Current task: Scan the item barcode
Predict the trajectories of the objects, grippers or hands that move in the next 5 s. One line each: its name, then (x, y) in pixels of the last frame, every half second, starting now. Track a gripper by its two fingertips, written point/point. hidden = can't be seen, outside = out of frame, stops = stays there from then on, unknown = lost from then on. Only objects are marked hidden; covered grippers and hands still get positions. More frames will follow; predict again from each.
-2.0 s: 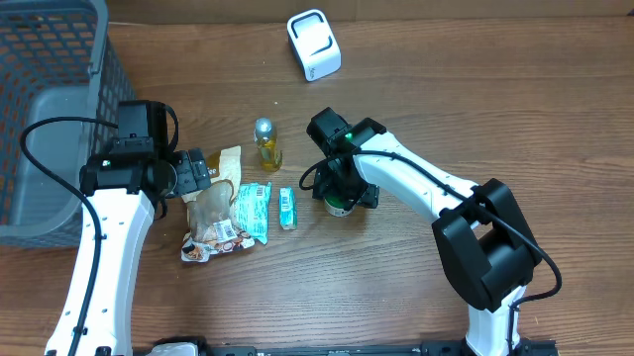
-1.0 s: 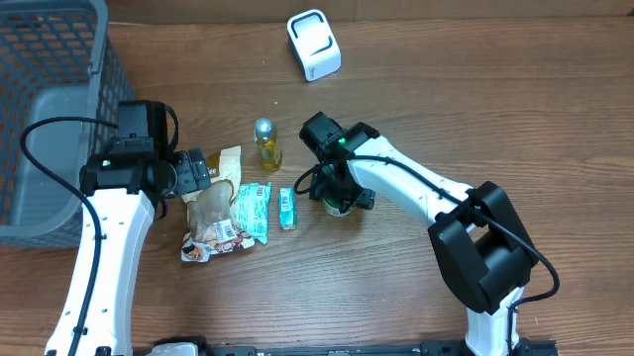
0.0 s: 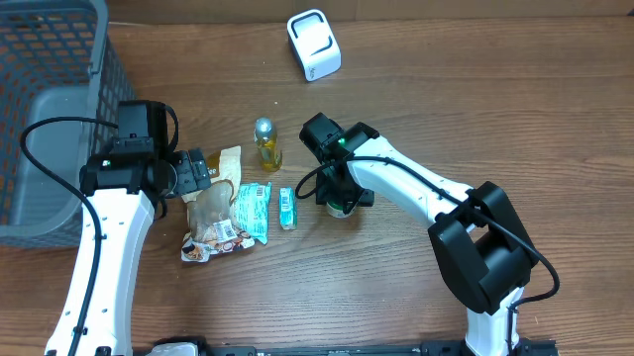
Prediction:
white jar with green lid: (342, 199) (342, 199) (343, 200) (352, 205) (343, 212) (333, 220) (325, 223) (325, 226) (322, 226) stops
robot's right gripper: (330, 199)/(358, 199) (329, 198)/(363, 198) (332, 201)/(362, 202) (339, 204)/(367, 206) (328, 211)/(356, 221) (310, 217)/(338, 232) (309, 221)/(336, 238) (308, 222)/(335, 240) (305, 225)/(332, 244) stops

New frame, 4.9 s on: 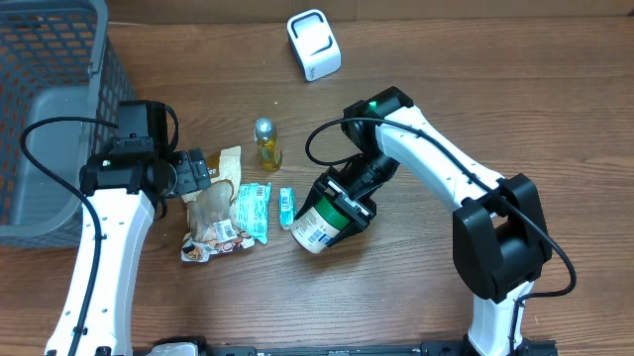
white jar with green lid: (319, 225) (319, 225) (320, 226) (332, 217) (347, 186) (347, 138) (335, 87) (324, 35) (315, 15) (309, 18) (324, 32)
robot's right gripper: (302, 223)/(328, 244) (302, 223)/(328, 244) (303, 224)/(329, 244) (314, 220)/(341, 236) (338, 173)/(366, 179) (325, 117)/(354, 112) (306, 26)/(337, 21) (311, 24)/(338, 21) (308, 11)/(334, 8) (300, 23)/(324, 19) (300, 27)/(324, 23)

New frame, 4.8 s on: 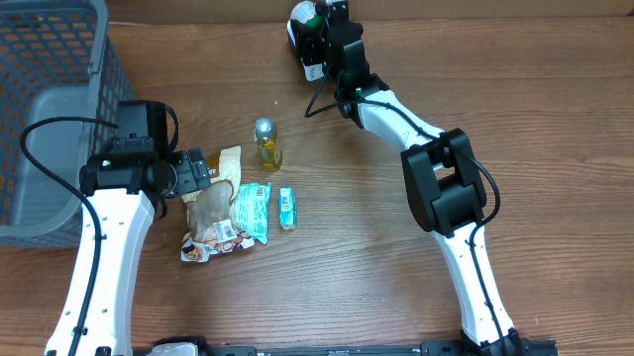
white jar with green lid: (307, 18) (349, 54) (392, 91) (425, 121) (444, 142) (459, 159) (467, 166) (479, 170) (488, 171) stops
robot's right gripper: (299, 24)/(324, 20) (303, 29)/(328, 25) (360, 63)/(389, 65) (419, 120)/(449, 125) (435, 139)/(465, 146) (449, 157)/(476, 166) (451, 167)/(479, 176) (471, 169)/(497, 180) (470, 167)/(506, 183) (474, 134)/(513, 148) (425, 119)/(455, 135)

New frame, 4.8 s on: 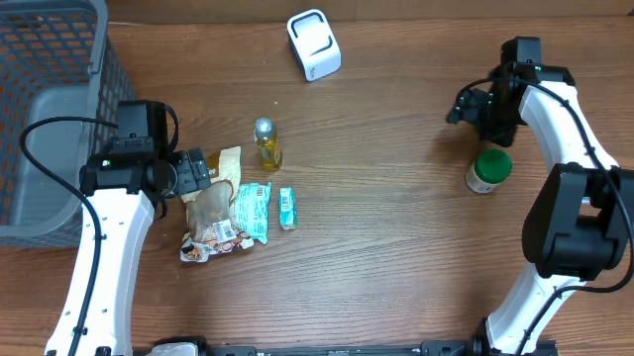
robot's right gripper: (445, 118)/(478, 134) (386, 132)/(418, 144) (333, 156)/(373, 161) (329, 160)/(368, 163) (329, 160)/(368, 163) (329, 160)/(368, 163) (329, 160)/(368, 163) (327, 156)/(367, 159) (334, 160)/(362, 164) (326, 163)/(369, 167) (341, 164)/(357, 166)

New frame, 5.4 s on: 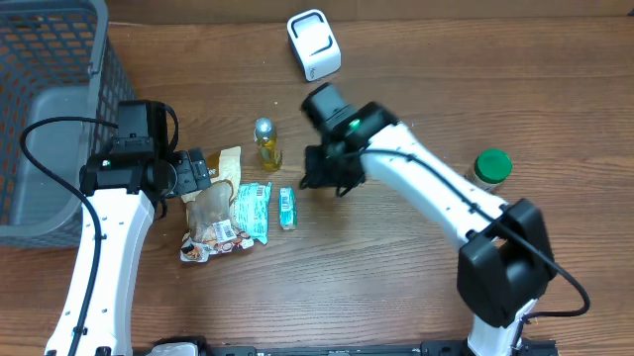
small teal tissue pack: (287, 208) (287, 208) (287, 208) (287, 208) (287, 208) (299, 204) (317, 198) (340, 191) (351, 188) stops
robot's right gripper: (310, 182)/(330, 182) (278, 193)/(299, 191) (281, 203)/(302, 201) (279, 202)/(301, 200) (277, 204)/(299, 202) (292, 207)/(296, 207) (323, 192)/(325, 192) (352, 185)/(355, 185) (344, 184)/(369, 183) (354, 160)/(377, 161) (374, 173)/(374, 173)

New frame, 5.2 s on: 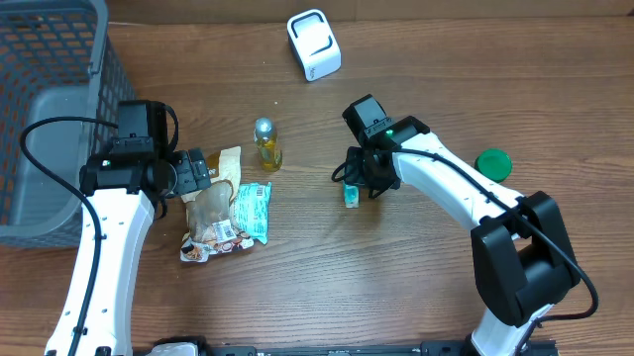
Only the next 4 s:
small teal tissue pack: (351, 188) (342, 189) (333, 190) (330, 190) (330, 190) (330, 190) (330, 190) (330, 190) (336, 189)
robot's right gripper: (362, 180)/(362, 180) (357, 182)/(357, 182) (353, 183)/(355, 184) (340, 183)/(352, 184) (332, 181)/(351, 182) (337, 183)/(350, 183) (337, 190)/(348, 190) (335, 188)/(346, 187) (340, 191)/(340, 191)

